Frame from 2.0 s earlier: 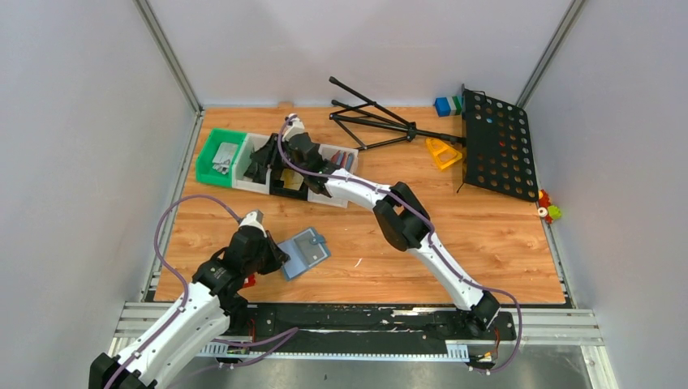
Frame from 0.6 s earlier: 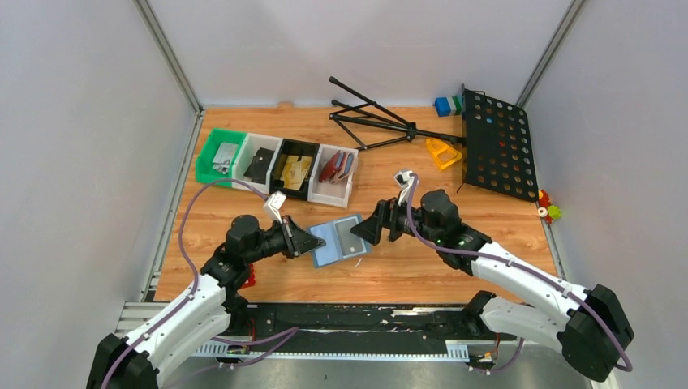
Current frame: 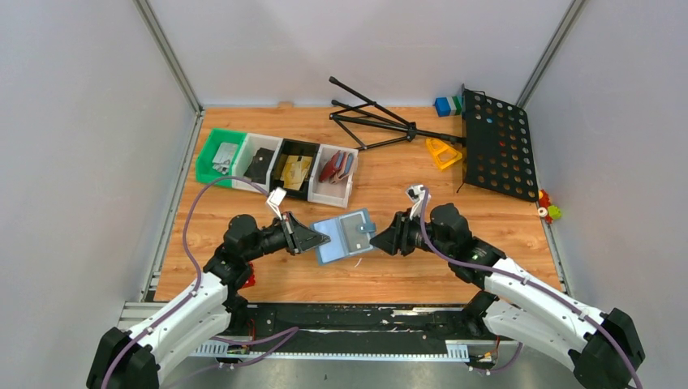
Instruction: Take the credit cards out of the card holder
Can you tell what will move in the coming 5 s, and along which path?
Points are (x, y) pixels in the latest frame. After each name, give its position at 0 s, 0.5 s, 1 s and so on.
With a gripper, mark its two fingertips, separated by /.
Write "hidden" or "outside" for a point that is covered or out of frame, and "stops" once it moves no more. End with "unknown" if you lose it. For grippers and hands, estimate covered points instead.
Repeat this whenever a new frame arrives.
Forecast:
robot's right gripper: (371, 241)/(377, 238) (373, 241)/(376, 240) (365, 247)/(369, 245) (361, 253)/(365, 249) (360, 250)/(363, 247) (358, 252)/(363, 248) (347, 255)/(357, 247) (347, 256)/(356, 248) (347, 257)/(356, 250) (349, 250)/(360, 245) (342, 256)/(357, 249)

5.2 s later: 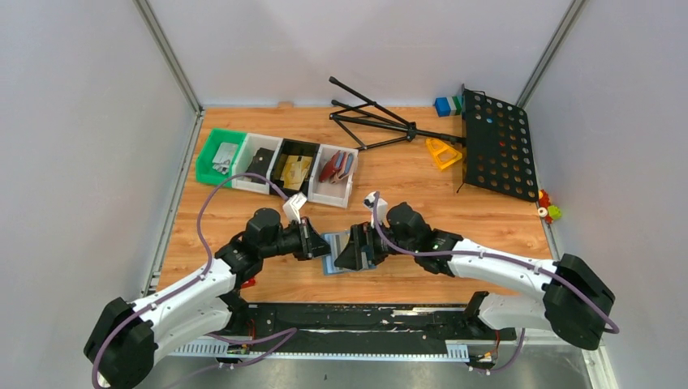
robot's right gripper: (335, 263)/(353, 255) (336, 263)/(352, 257) (350, 259)/(360, 256) (339, 264)/(362, 257) (333, 265)/(358, 257) (340, 262)/(366, 254) (354, 258)/(380, 251) (352, 261)/(380, 251) (358, 258)/(377, 250) (358, 259)/(359, 259) (349, 259)/(350, 259)

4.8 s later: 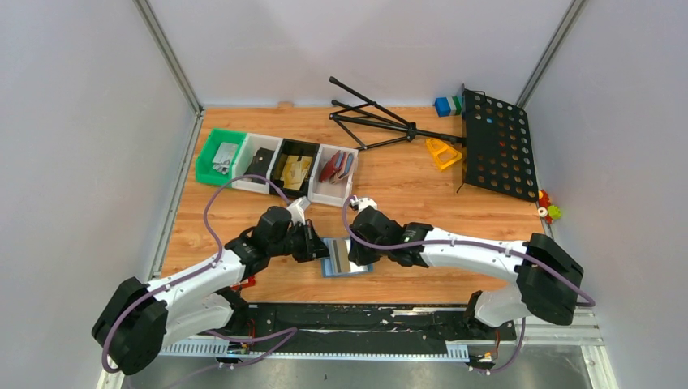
robot's right gripper: (350, 257)/(351, 257) (351, 261)/(352, 261) (348, 269)/(349, 269) stops

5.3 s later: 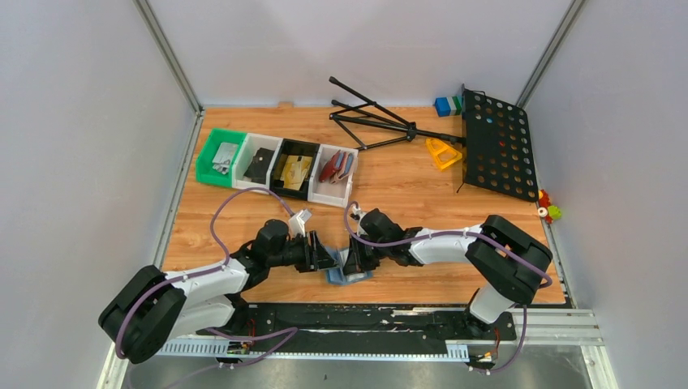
robot's right gripper: (343, 272)/(344, 272) (342, 274)/(343, 274) (341, 274)/(343, 274) (341, 271)/(349, 270) (332, 269)/(345, 268) (329, 272)/(347, 271) (325, 268)/(341, 270) (327, 267)/(337, 270) (331, 266)/(336, 268) stops

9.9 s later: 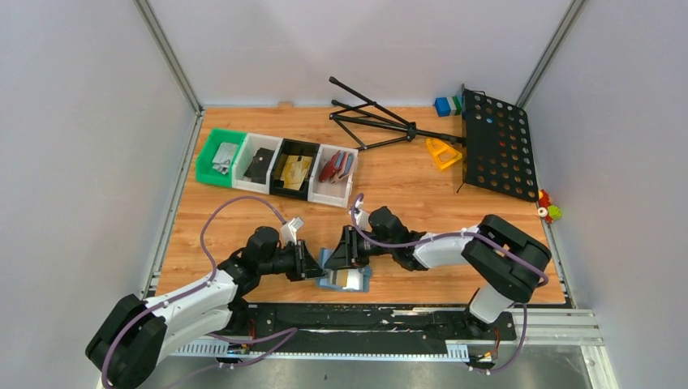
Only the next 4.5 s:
blue card holder: (344, 272) (343, 271) (341, 269) (342, 264) (343, 259) (341, 254) (342, 254) (341, 256) (341, 258) (334, 263)
gold credit card with dark stripe: (341, 271) (340, 271) (340, 269) (344, 266) (348, 262) (355, 259) (357, 261) (359, 261) (360, 260) (338, 228)
robot's left gripper: (327, 274)/(328, 274) (326, 273)/(326, 273) (327, 272)/(330, 271) (329, 261)/(329, 261) (331, 261)/(331, 261) (330, 255)/(330, 255) (331, 258)/(331, 258) (331, 258)/(331, 258) (328, 260)/(328, 260) (320, 269)/(320, 269)
robot's right gripper: (325, 264)/(330, 265) (338, 265)/(347, 266) (344, 272)/(353, 273) (346, 267)/(356, 270) (346, 263)/(354, 267) (349, 262)/(359, 267) (348, 260)/(360, 268) (346, 260)/(359, 267) (350, 261)/(362, 266) (340, 239)/(353, 240)

